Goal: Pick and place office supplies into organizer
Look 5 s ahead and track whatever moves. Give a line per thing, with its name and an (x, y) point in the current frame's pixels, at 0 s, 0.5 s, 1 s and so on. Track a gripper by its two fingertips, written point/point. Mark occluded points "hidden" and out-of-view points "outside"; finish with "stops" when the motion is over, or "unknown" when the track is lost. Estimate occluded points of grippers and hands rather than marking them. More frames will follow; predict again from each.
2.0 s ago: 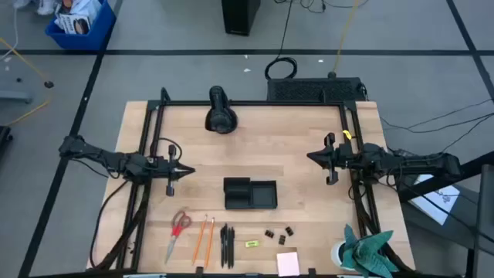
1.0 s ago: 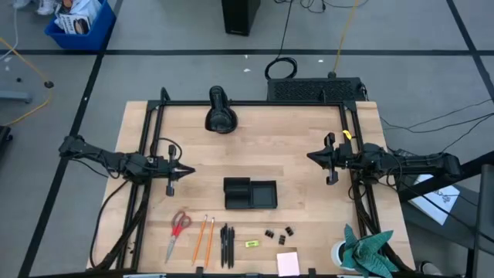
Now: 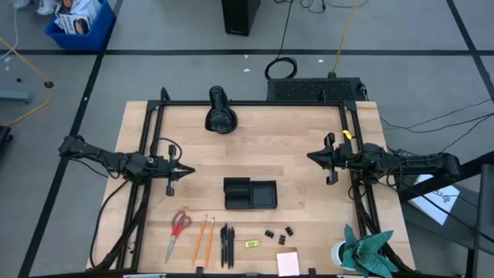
robot's left gripper: (196, 169)/(196, 171) (196, 169)/(196, 171) (196, 169)/(196, 171) (196, 169)/(196, 171) (196, 167)/(196, 169) (193, 161)/(192, 162) (199, 178)/(199, 179) (193, 217)/(194, 218) (207, 227)/(208, 228) (208, 221)/(212, 223) (204, 219)/(214, 224)

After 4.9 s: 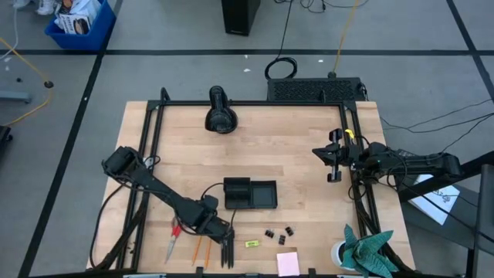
orange pencil: (199, 240) (199, 240) (199, 240) (200, 240) (200, 240) hidden (215, 229) (227, 209) (243, 192) (249, 178) (248, 177)
robot's left gripper: (205, 220)/(215, 225) (202, 218)/(209, 222) (202, 224)/(209, 227) (202, 228)/(209, 231) (208, 227)/(209, 227) (214, 220)/(214, 220) (215, 221)/(215, 221) (239, 205)/(239, 205) (252, 181)/(252, 181) (256, 171)/(256, 172) (257, 172)/(257, 172)

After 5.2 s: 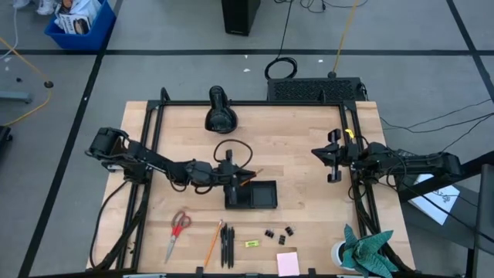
robot's left gripper: (256, 173)/(256, 174) (252, 176)/(252, 176) (252, 180)/(252, 181) (252, 178)/(253, 183) (251, 173)/(253, 183) (238, 209)/(242, 217) (225, 232)/(230, 239) (213, 238)/(220, 243) (211, 232)/(217, 237) (207, 233)/(213, 238) (211, 236)/(216, 239)

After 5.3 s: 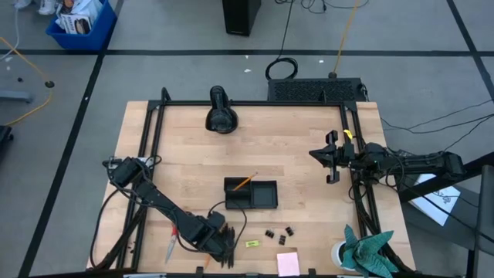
orange pencil: (213, 245) (214, 242) (216, 239) (242, 235) (248, 198) (246, 184) stops
robot's left gripper: (216, 239)/(217, 240) (219, 229)/(219, 229) (220, 225)/(221, 226) (254, 228)/(254, 229) (262, 193)/(262, 193) (255, 173)/(255, 174) (252, 178)/(252, 178) (251, 178)/(251, 179) (248, 178)/(248, 179) (248, 182)/(248, 183) (249, 181)/(249, 190)

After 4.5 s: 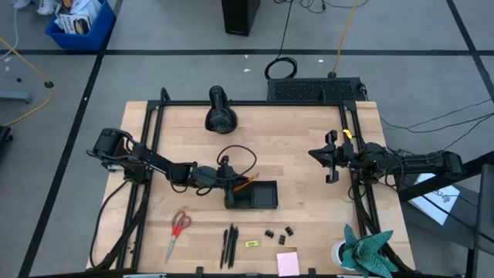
robot's left gripper: (248, 182)/(248, 183) (249, 181)/(249, 190) (250, 192)/(251, 202) (245, 244)/(246, 247) (235, 252)/(235, 252) (228, 245)/(229, 245) (222, 246)/(222, 247) (223, 248)/(223, 248) (232, 249)/(233, 250) (212, 274)/(212, 274) outside

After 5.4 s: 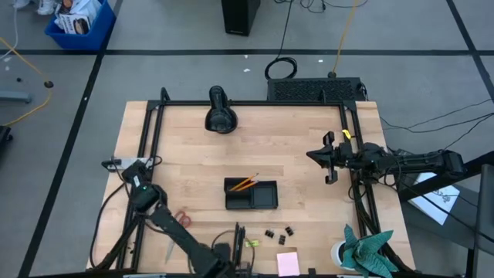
black pen: hidden hidden (204, 263) (203, 262) hidden hidden hidden hidden (214, 244) hidden (214, 244)
robot's left gripper: (230, 276)/(230, 276) (225, 276)/(225, 276) (196, 276)/(196, 276) (196, 267)/(196, 267) (195, 261)/(195, 261) (198, 247)/(198, 247) (208, 234)/(208, 234) (204, 242)/(204, 242) (217, 249)/(221, 249) (216, 241)/(227, 244) (218, 241)/(227, 244)

